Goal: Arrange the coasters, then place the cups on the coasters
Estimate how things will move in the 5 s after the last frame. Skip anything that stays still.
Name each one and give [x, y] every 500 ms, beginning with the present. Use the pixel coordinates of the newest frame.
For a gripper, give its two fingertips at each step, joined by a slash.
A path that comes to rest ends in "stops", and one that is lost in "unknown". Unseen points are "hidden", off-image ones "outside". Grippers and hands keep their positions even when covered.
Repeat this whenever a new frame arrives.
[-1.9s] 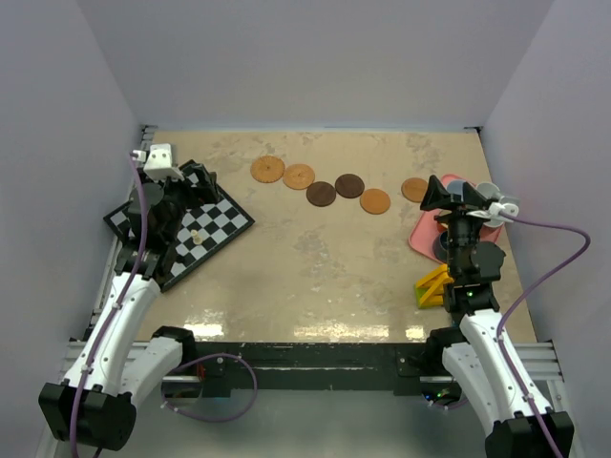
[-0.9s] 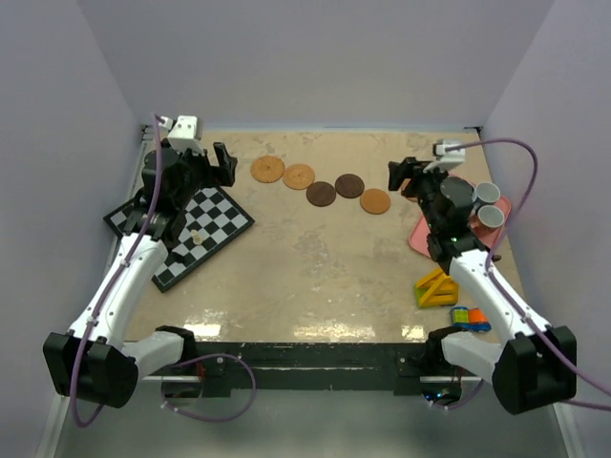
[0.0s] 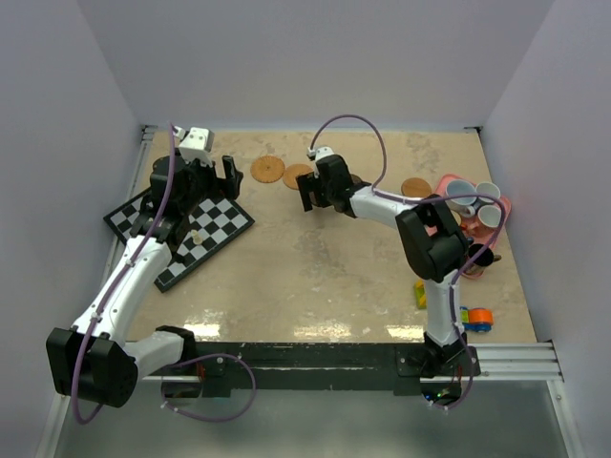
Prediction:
dark brown coaster: [321, 194] [321, 194] [323, 195] [329, 206] [335, 219] [320, 226] [304, 232] [304, 234] [304, 235] [303, 235] [300, 245]
robot's right gripper: [306, 201]/[332, 191] [304, 194]/[329, 181] [307, 191]/[332, 179] [311, 196]/[336, 187] [319, 216]/[344, 209] [296, 247]/[321, 237] [298, 255]/[325, 244] [288, 235]/[315, 221] [289, 234]/[314, 220] [286, 236]/[311, 222] [284, 247]/[308, 233]

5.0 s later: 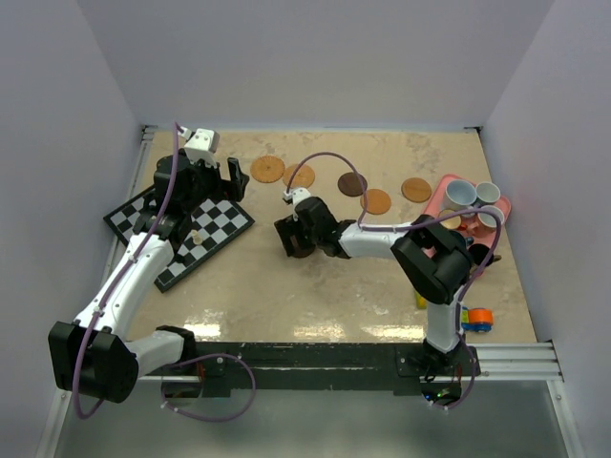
dark brown coaster: [301, 244] [289, 254] [286, 257] [286, 257] [286, 258] [285, 264] [284, 275] stops
robot's right gripper: [284, 246]/[309, 232] [280, 267]/[304, 252] [281, 272]/[307, 257] [284, 239]/[302, 230] [286, 236]/[291, 233] [285, 248]/[289, 246] [282, 257]/[288, 254] [274, 243]/[295, 231] [321, 182]/[348, 174] [332, 177]/[359, 169] [343, 177]/[368, 170]

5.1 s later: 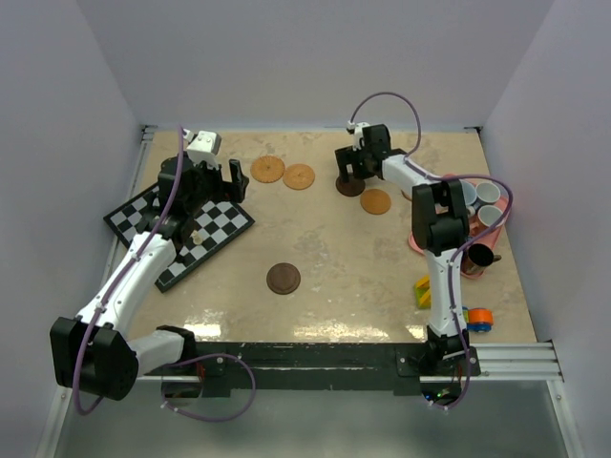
dark brown coaster: [350, 184] [348, 185] [333, 198] [320, 214] [320, 214] [320, 214] [319, 216] [318, 234] [316, 252] [311, 263] [309, 267]
robot's right gripper: [341, 179]/[365, 172] [338, 186]/[360, 179] [324, 204]/[343, 196] [315, 227]/[338, 216] [302, 204]/[328, 193] [302, 207]/[329, 197] [302, 212]/[328, 202] [309, 222]/[333, 213] [302, 247]/[327, 240] [296, 261]/[322, 254] [300, 266]/[325, 261]

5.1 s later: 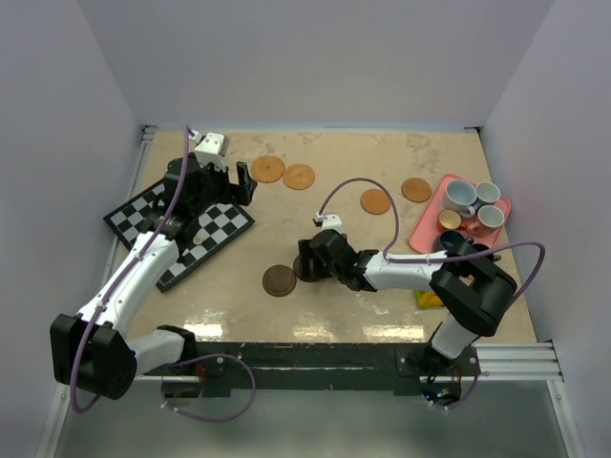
dark brown coaster: [309, 267] [308, 264] [307, 260] [307, 261] [308, 264] [311, 271] [313, 276] stops
robot's right gripper: [301, 269]/[326, 264] [305, 269]/[327, 263] [301, 247]/[321, 242] [306, 238]/[315, 235] [305, 246]/[310, 244] [304, 252]/[309, 251] [305, 257]/[309, 256] [304, 261]/[310, 259] [319, 252]/[328, 249] [342, 276]/[349, 274] [333, 281]/[339, 279]

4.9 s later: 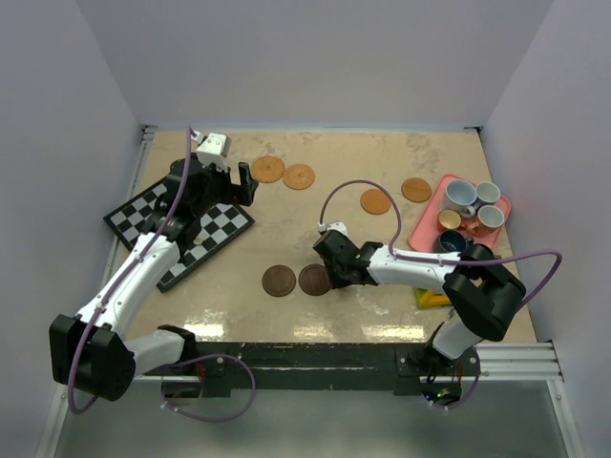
smooth orange-brown coaster: [375, 201] [375, 201] [375, 201] [375, 201] [375, 201] [375, 201] [380, 208] [381, 226] [364, 247] [354, 258] [352, 260]
robot's right gripper: [334, 281]/[340, 279] [330, 283]/[336, 281] [340, 263]/[348, 261] [361, 180]/[375, 180] [366, 182]/[392, 180] [361, 189]/[387, 187] [366, 198]/[391, 198] [368, 215]/[392, 215] [348, 235]/[372, 233] [341, 249]/[369, 246] [343, 253]/[372, 250]

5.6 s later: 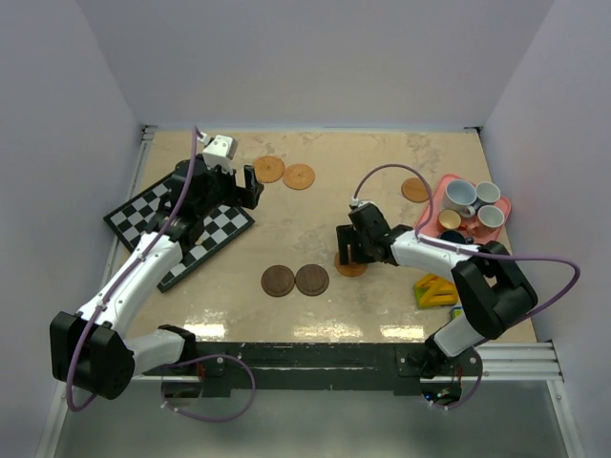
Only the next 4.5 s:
smooth orange-brown coaster: [350, 262] [346, 265] [346, 264] [346, 265] [347, 270] [347, 273] [347, 277] stops
robot's right gripper: [341, 260]/[365, 257] [338, 269]/[364, 265] [338, 237]/[349, 236] [341, 239]/[345, 239] [346, 249]/[350, 249] [348, 253]/[351, 253] [344, 258]/[347, 258] [361, 245]/[365, 245] [372, 259]/[375, 259] [373, 271]/[375, 271]

